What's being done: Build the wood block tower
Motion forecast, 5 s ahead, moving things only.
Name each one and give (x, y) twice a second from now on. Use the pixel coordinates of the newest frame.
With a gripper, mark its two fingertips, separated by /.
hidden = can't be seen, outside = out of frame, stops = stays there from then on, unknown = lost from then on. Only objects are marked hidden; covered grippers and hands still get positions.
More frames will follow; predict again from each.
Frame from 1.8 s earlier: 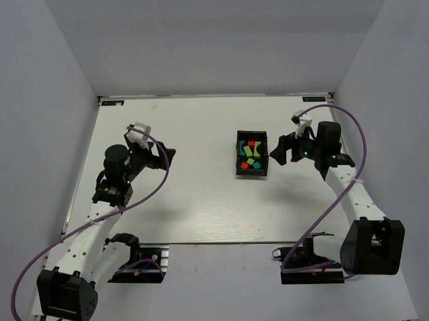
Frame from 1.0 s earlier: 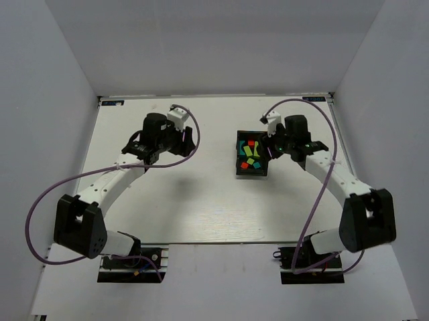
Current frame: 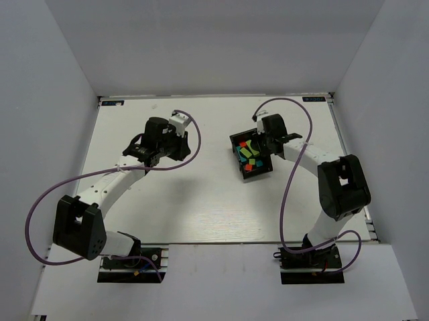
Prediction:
black bin: (251, 154) (254, 146) (257, 139) (259, 133) (270, 131) (283, 130) (291, 134) (295, 137) stops
green arch block: (253, 148) (239, 155) (226, 163) (204, 176) (195, 181) (187, 184) (184, 185) (184, 185) (184, 185) (184, 185) (189, 176)
green rectangular block: (246, 152) hidden hidden (235, 160) stops
red cube: (243, 144) hidden hidden hidden hidden (228, 150) stops
red cube: (248, 167) hidden hidden hidden hidden (237, 172) stops
robot's left gripper: (188, 150)/(190, 151) (187, 150)/(194, 153) (183, 146)/(191, 149) (180, 144)/(188, 147) (178, 144)/(189, 148) (178, 149)/(190, 154) (178, 155)/(190, 160) (182, 164)/(192, 170) (181, 171)/(190, 177) (180, 183)/(186, 187) (184, 183)/(185, 183)
robot's right gripper: (263, 150)/(265, 149) (273, 126)/(275, 125) (263, 128)/(263, 126) (257, 127)/(256, 125) (270, 116)/(269, 114) (308, 107)/(310, 106) (301, 135)/(310, 134) (298, 131)/(316, 128) (278, 141)/(281, 138) (265, 152)/(268, 148) (263, 158)/(265, 153)

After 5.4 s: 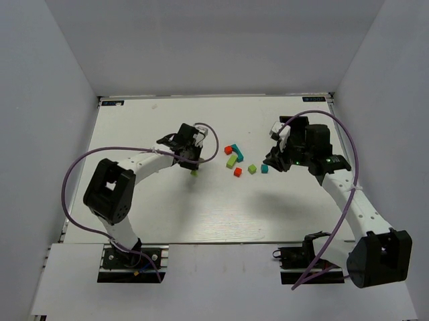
green arch block: (194, 167) (210, 153) (211, 155) (212, 158) stops
red cube: (228, 150) (228, 150) (228, 150) (228, 150) (228, 150) (228, 150) (228, 150) (228, 150) (228, 150) (223, 153) (219, 155)
robot's left gripper: (196, 168)/(197, 168) (209, 154)/(210, 154) (210, 154)/(210, 153) (209, 159)/(209, 159) (206, 159)/(213, 159) (207, 155)/(215, 155) (181, 157)/(202, 163) (174, 154)/(195, 162) (177, 156)/(197, 165) stops
robot's right gripper: (263, 160)/(266, 156) (265, 162)/(268, 158) (265, 166)/(268, 161) (265, 167)/(268, 162) (265, 167)/(268, 162) (264, 171)/(271, 159) (257, 159)/(261, 152) (238, 138)/(245, 132) (235, 150)/(242, 144) (237, 152)/(239, 150) (240, 147)/(240, 147)

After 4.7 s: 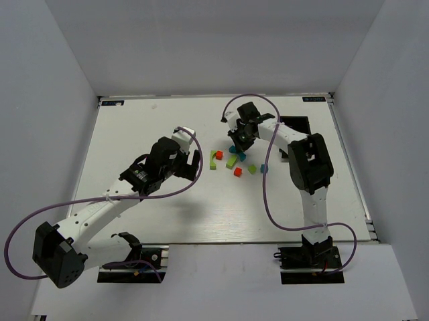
teal arch block: (237, 153) (230, 148) (227, 141) (224, 145) (227, 151) (230, 157) (230, 157) (228, 159) (226, 159) stops
robot's right gripper: (238, 151)/(238, 151) (234, 141)/(235, 141) (227, 138)/(228, 137) (225, 143)/(225, 143) (228, 150)/(228, 150) (232, 155)/(232, 155) (231, 156)/(231, 155) (229, 157)/(230, 157) (227, 157)/(228, 157) stops

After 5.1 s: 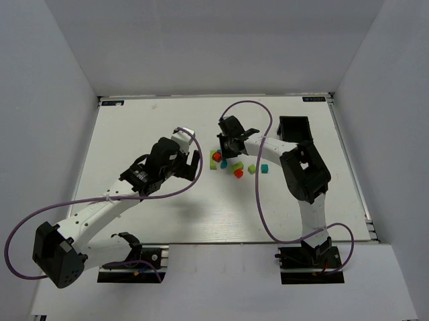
robot's right gripper: (224, 156)/(224, 156) (221, 157)/(227, 156) (221, 154)/(228, 153) (224, 150)/(225, 149) (226, 161)/(231, 152) (227, 169)/(231, 160) (225, 171)/(229, 161) (224, 170)/(227, 161) stops

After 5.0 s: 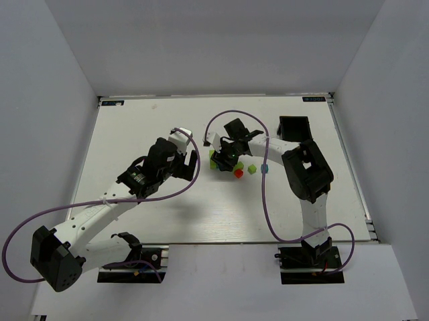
robot's left gripper: (173, 157)/(194, 165) (173, 157)/(194, 165) (173, 157)/(194, 166) (173, 157)/(194, 166) (174, 158)/(194, 166) (174, 158)/(194, 166) (174, 158)/(194, 166) (186, 162)/(186, 162) (182, 154)/(198, 162) stops
robot's right gripper: (221, 169)/(224, 160) (221, 169)/(224, 160) (220, 168)/(223, 158) (221, 168)/(223, 158) (221, 168)/(224, 157) (222, 169)/(226, 155) (230, 171)/(234, 156) (243, 154)/(246, 149) (249, 163)/(249, 162) (249, 169)/(247, 156) (243, 169)/(240, 158)

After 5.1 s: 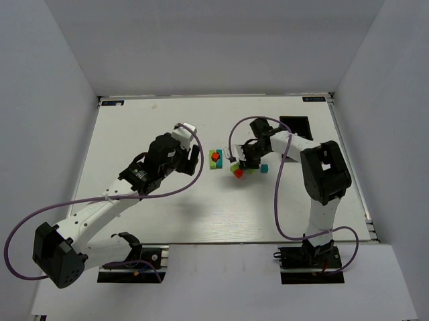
green rectangular block: (237, 167) (235, 167) (233, 162) (220, 146) (218, 148) (216, 151) (216, 153) (216, 154) stops
robot's right gripper: (243, 169)/(240, 158) (240, 167)/(238, 162) (238, 164)/(237, 159) (224, 149)/(224, 144) (221, 149)/(221, 144) (219, 152)/(219, 147) (220, 155)/(220, 149) (219, 157)/(219, 152) (219, 157)/(219, 152) (219, 159)/(219, 150) (218, 164)/(219, 147)

